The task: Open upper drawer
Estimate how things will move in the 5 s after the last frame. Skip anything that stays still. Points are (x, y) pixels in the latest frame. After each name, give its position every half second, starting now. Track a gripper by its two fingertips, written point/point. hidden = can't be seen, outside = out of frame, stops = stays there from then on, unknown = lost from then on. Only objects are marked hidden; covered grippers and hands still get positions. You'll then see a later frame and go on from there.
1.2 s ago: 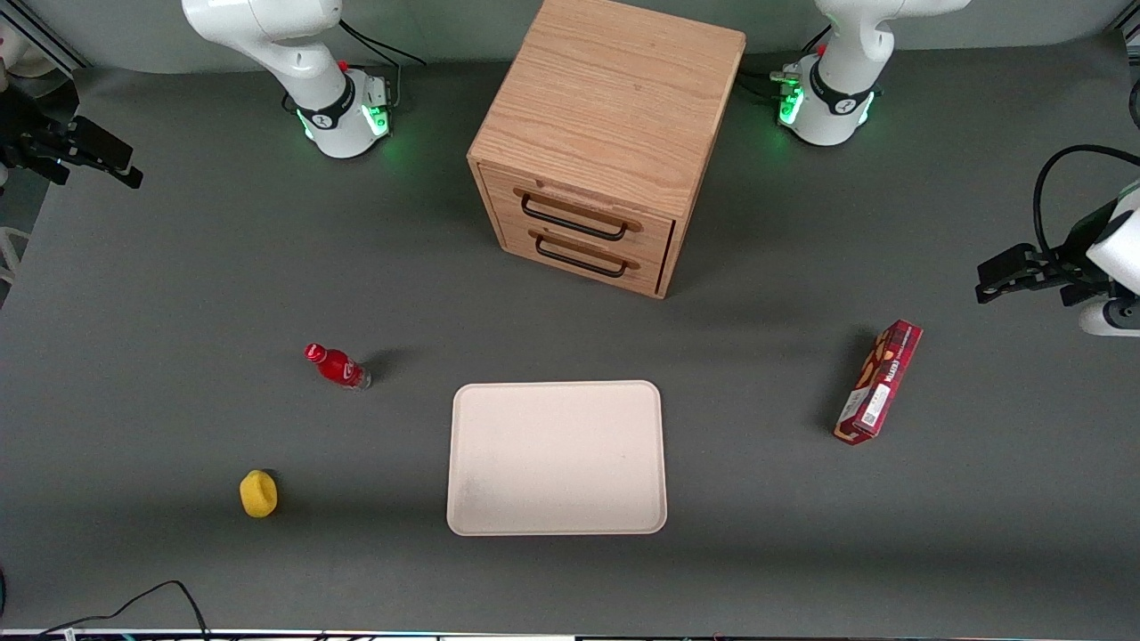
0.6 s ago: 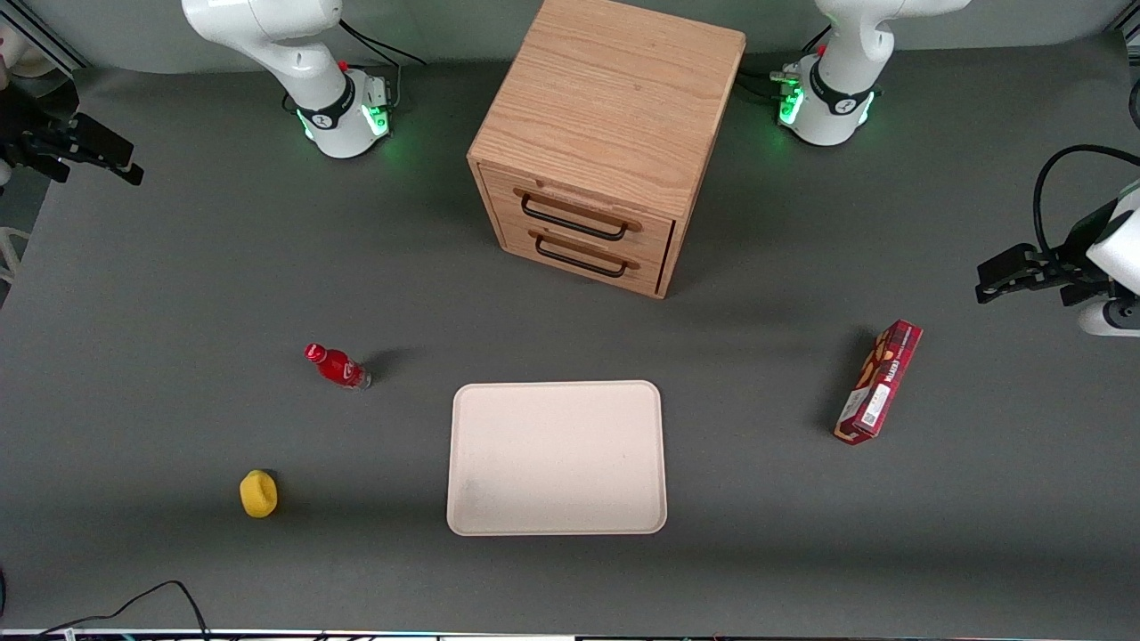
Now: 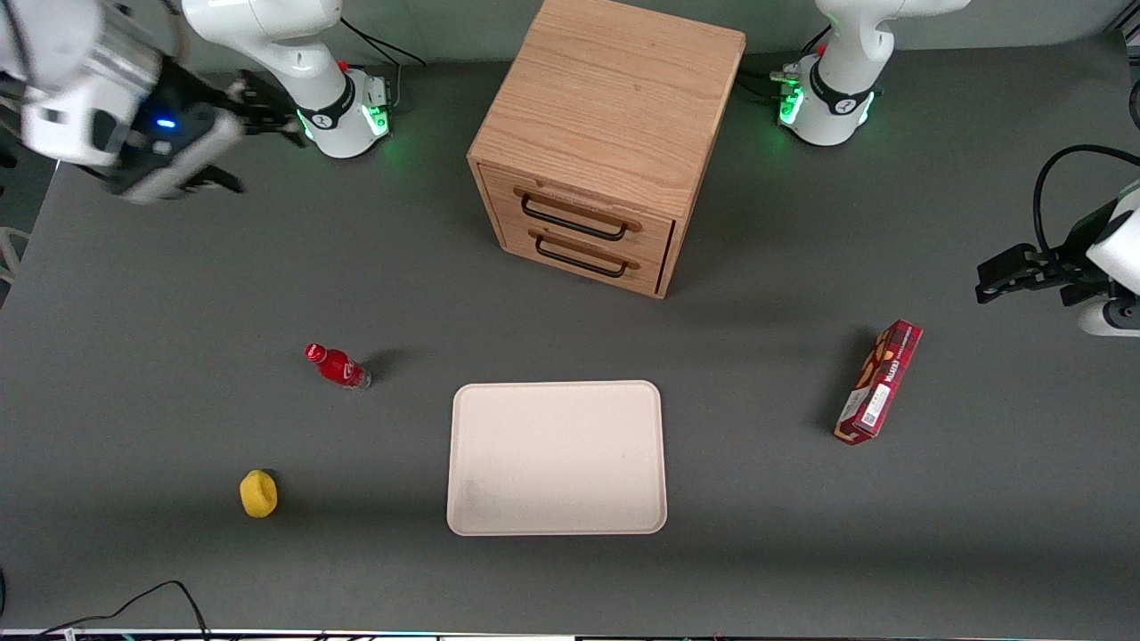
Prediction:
wooden upper drawer with black handle: (598, 142) (598, 142) (598, 142) (598, 142) (598, 142) (597, 147) (586, 177) (572, 211) (560, 240) (551, 263) (545, 281)
gripper: (242, 186)/(299, 144) (409, 231)/(442, 174) (511, 257)/(536, 203) (548, 262)/(571, 211) (554, 266)/(578, 217) (558, 274)/(583, 225) (545, 313)/(572, 264) (526, 346)/(556, 299) (500, 377)/(532, 332) (482, 400)/(516, 355) (464, 419)/(499, 374)

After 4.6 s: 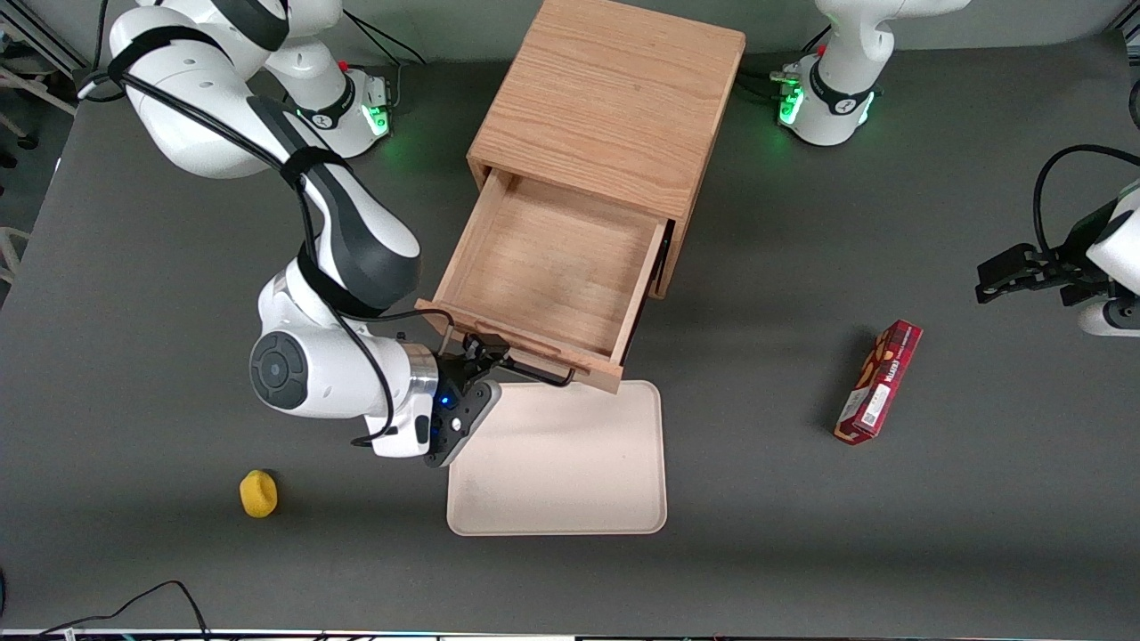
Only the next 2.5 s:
gripper: (475, 409)/(509, 363) (461, 423)/(496, 378) (436, 415)/(476, 362) (292, 301)/(363, 265) (107, 177)/(189, 165) (88, 159)/(155, 159)

